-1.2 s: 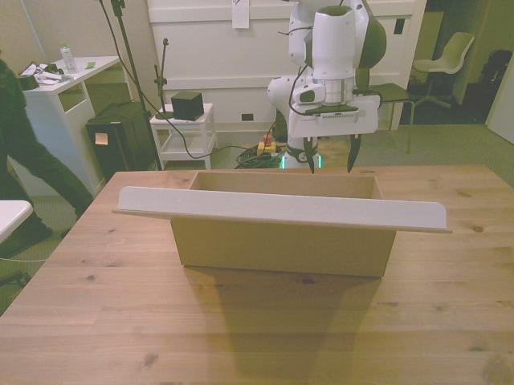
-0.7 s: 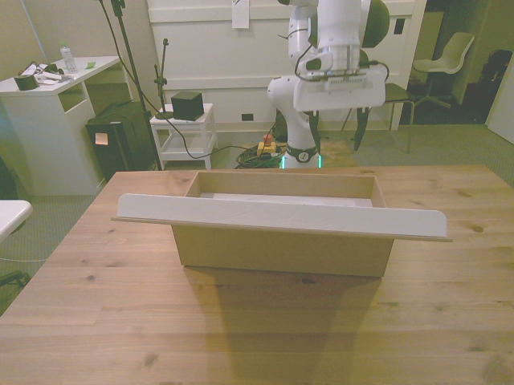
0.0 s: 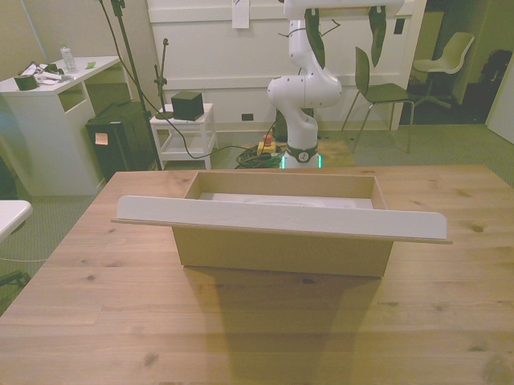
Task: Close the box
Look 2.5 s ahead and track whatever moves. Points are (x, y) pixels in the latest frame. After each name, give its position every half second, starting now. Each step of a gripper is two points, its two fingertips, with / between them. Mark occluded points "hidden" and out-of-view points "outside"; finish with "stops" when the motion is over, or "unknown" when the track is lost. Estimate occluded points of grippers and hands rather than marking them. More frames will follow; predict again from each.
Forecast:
robot gripper: (323, 68)/(375, 67) (323, 64)/(390, 66) (291, 109)/(369, 110) (260, 179)/(341, 180) (238, 242)/(316, 242) (234, 250)/(309, 249)

